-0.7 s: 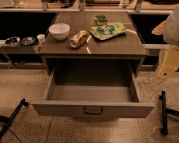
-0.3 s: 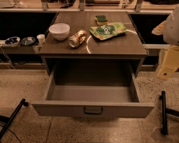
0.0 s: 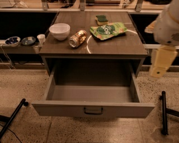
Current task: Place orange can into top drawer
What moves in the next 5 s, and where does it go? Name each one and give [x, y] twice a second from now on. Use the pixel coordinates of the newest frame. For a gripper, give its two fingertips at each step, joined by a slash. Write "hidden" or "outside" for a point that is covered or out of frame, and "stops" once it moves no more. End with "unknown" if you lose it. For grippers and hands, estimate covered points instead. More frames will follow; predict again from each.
robot gripper: [145, 31]/[153, 79] [125, 28]/[138, 73] [113, 24]/[129, 67] [99, 21]/[121, 60] [89, 21]/[115, 54] [85, 20]/[112, 50] [78, 17]/[105, 43] [73, 24]/[96, 42] [71, 30]/[90, 43] [72, 35]/[85, 46] [74, 35]/[85, 46]

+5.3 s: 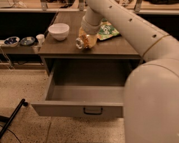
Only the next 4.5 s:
orange can: [86, 40] [95, 46] [107, 54] [111, 61] [107, 69] [99, 77] [91, 85] [92, 86] [96, 88] [96, 90]
robot gripper: [80, 36]/[90, 48] [89, 42]/[98, 54] [102, 49]/[110, 62] [107, 57]/[113, 70] [105, 65]/[109, 78] [98, 74]/[100, 85] [92, 82]/[91, 92] [92, 82]/[91, 93] [97, 81]/[96, 97] [97, 79]/[96, 100]

